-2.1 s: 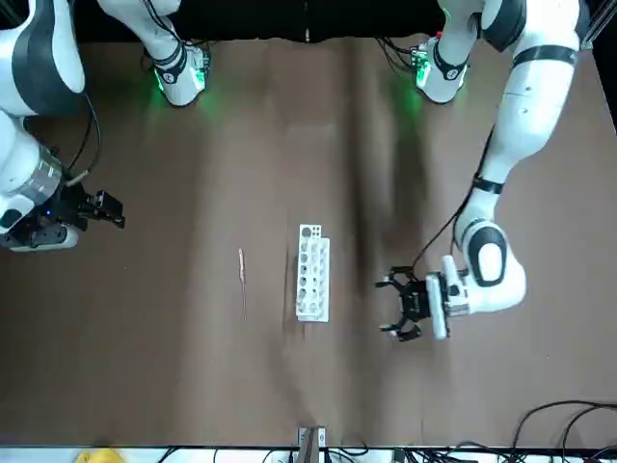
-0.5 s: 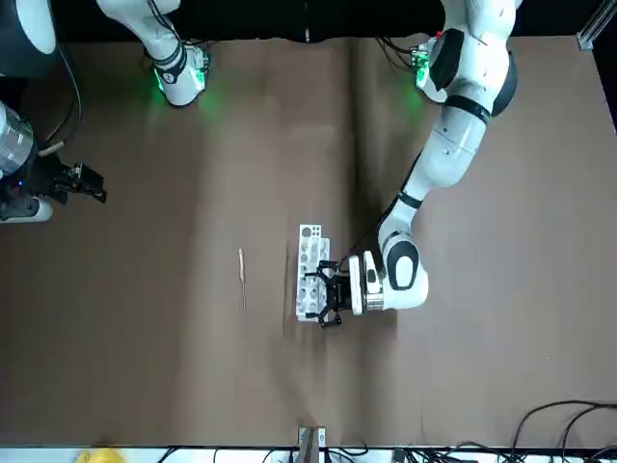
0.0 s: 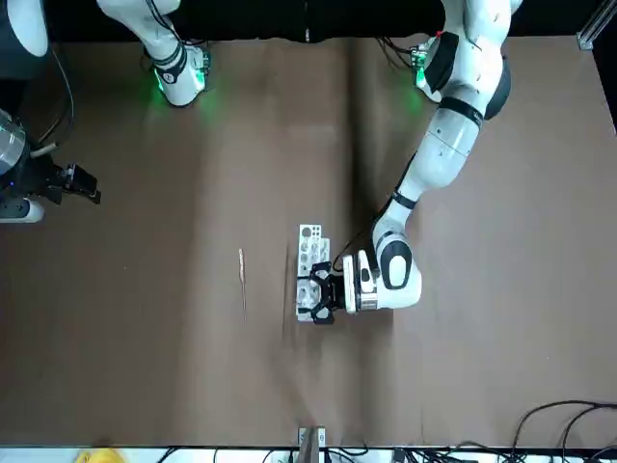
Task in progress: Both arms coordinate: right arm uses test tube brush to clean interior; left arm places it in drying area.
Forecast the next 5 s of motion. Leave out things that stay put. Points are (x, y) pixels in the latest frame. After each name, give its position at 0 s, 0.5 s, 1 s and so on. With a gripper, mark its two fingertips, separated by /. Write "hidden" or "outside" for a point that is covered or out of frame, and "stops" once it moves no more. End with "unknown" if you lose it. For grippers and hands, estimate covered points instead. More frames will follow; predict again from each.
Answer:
clear glass test tube: (303, 305) (303, 301) (303, 300) (303, 298) (303, 298) (303, 297) (303, 299) (303, 304) (303, 311) (310, 309) (318, 298)
right gripper: (297, 278)/(298, 311) (297, 284)/(298, 307) (297, 286)/(298, 306) (297, 287)/(298, 305) (298, 289)/(297, 304) (299, 291)/(297, 304) (299, 293)/(296, 306) (299, 299)/(297, 311) (295, 306)/(297, 319) (305, 306)/(309, 319) (315, 306)/(317, 314)

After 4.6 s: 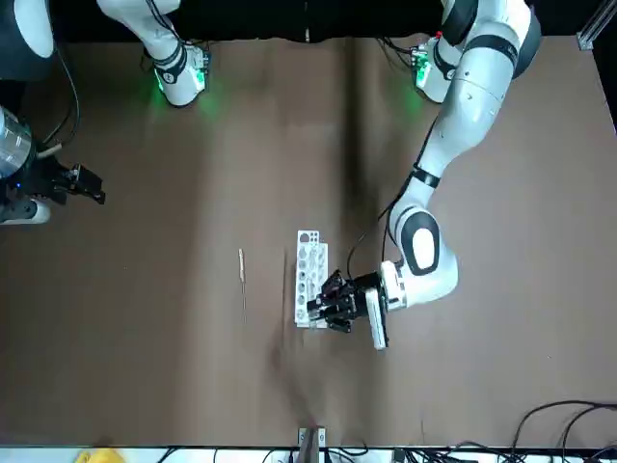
clear glass test tube: (311, 308) (320, 295) (323, 286) (327, 280) (330, 276) (334, 283) (334, 292) (331, 300) (325, 304) stops
right gripper: (308, 306)/(311, 318) (317, 307)/(319, 313) (323, 297)/(323, 304) (327, 290)/(327, 297) (331, 284)/(331, 293) (333, 283)/(333, 295) (334, 289)/(331, 304) (332, 295)/(327, 311) (327, 299)/(321, 314) stops

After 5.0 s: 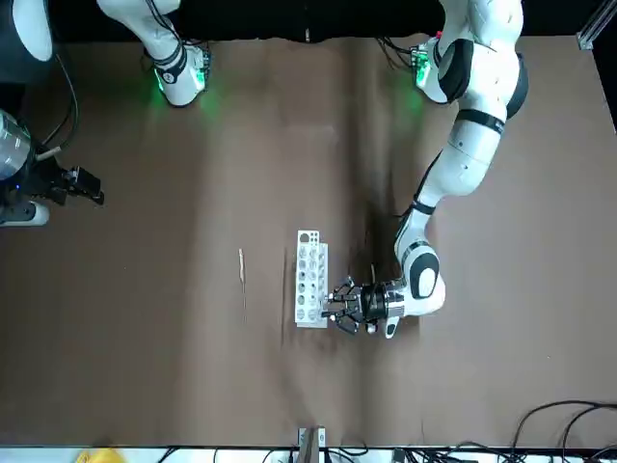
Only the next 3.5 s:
right gripper: (326, 299)/(321, 314) (327, 298)/(321, 314) (325, 297)/(322, 313) (326, 295)/(325, 320) (334, 291)/(336, 330) (377, 283)/(371, 317) (439, 285)/(433, 285) (500, 224)/(497, 229)

